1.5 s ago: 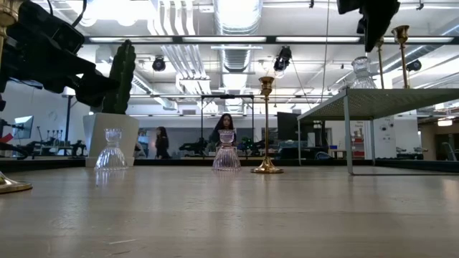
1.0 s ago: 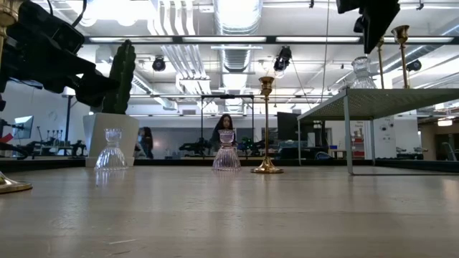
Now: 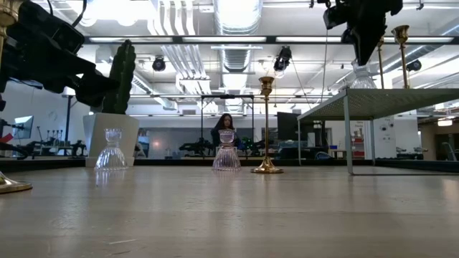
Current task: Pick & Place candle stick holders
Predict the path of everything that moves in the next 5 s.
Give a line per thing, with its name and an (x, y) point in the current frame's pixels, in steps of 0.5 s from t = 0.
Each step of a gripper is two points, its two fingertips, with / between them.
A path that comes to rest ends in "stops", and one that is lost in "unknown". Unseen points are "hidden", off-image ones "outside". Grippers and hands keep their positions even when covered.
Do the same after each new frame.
clear ribbed glass candle holder: (363, 78) (349, 77) (334, 76) (334, 81) (337, 87) (334, 91) (329, 95) (332, 99) stops
robot's right gripper: (362, 65)/(361, 66) (361, 67)/(361, 67) (335, 58)/(335, 58) (336, 66)/(336, 66) (336, 74)/(336, 74) (336, 80)/(336, 80) (327, 79)/(327, 79) (330, 84)/(330, 84) stops

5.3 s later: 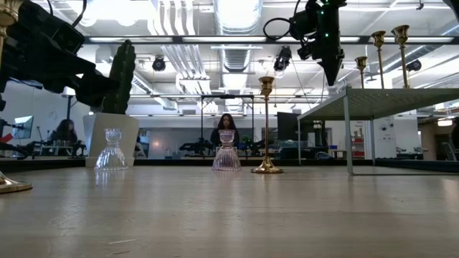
robot's right gripper: (331, 86)/(332, 85) (331, 83)/(333, 82) (328, 65)/(331, 65) outside outside outside outside/(380, 12) (315, 41)/(319, 53) (289, 86)/(298, 90) (261, 92)/(273, 94) (263, 116)/(275, 116)

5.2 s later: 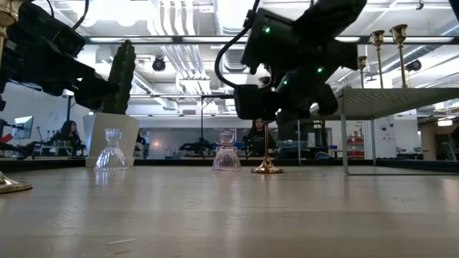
tall brass candlestick: (267, 125) (271, 125) (271, 120) (285, 80) (303, 44) (320, 59) (321, 66) (324, 72) (322, 75) stops
robot's right gripper: (263, 121)/(275, 121) (267, 122)/(274, 121) (269, 119)/(269, 119) (264, 70)/(264, 70) (300, 35)/(300, 35) (316, 55)/(316, 55) (318, 64)/(318, 64) (320, 66)/(320, 66) (318, 71)/(318, 71) (318, 72)/(319, 72) (314, 70)/(318, 71)

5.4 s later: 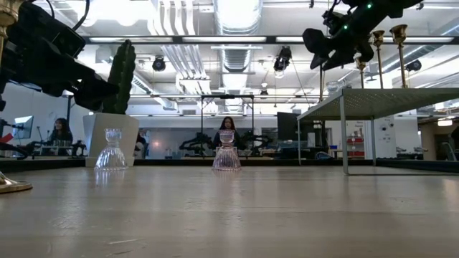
robot's right gripper: (311, 68)/(321, 70) (311, 59)/(327, 62) (315, 50)/(330, 54) (323, 30)/(335, 37) outside outside/(284, 14) (220, 76)/(234, 75) (206, 92)/(217, 91) (220, 94)/(229, 93) (218, 103)/(224, 102) (227, 111)/(228, 110)

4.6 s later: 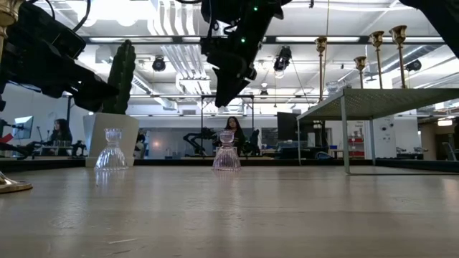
pink ribbed glass candle holder: (227, 151) (227, 151) (227, 151) (227, 151) (227, 151) (228, 151) (230, 151) (238, 121) (251, 71) (277, 46) (322, 58)
robot's right gripper: (218, 104)/(223, 104) (228, 111)/(228, 110) (230, 118)/(229, 116) (227, 122)/(227, 120) (224, 118)/(224, 115) (229, 141)/(228, 138) (229, 134)/(229, 134) (233, 117)/(233, 117) (251, 58)/(251, 58) (279, 16)/(279, 16) (337, 37)/(337, 38)

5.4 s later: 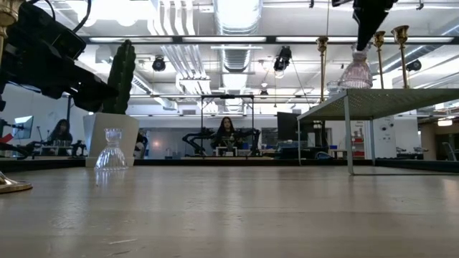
pink ribbed glass candle holder: (358, 68) (358, 76) (358, 84) (357, 86) (356, 88) stops
robot's right gripper: (359, 50)/(359, 50) (362, 64)/(362, 63) (358, 69)/(358, 69) (353, 74)/(353, 74) (353, 76)/(353, 76) (354, 77)/(354, 77) (353, 77)/(353, 77) (353, 77)/(352, 75) (351, 61)/(354, 60) (337, 14)/(339, 26) (342, 0)/(341, 18)

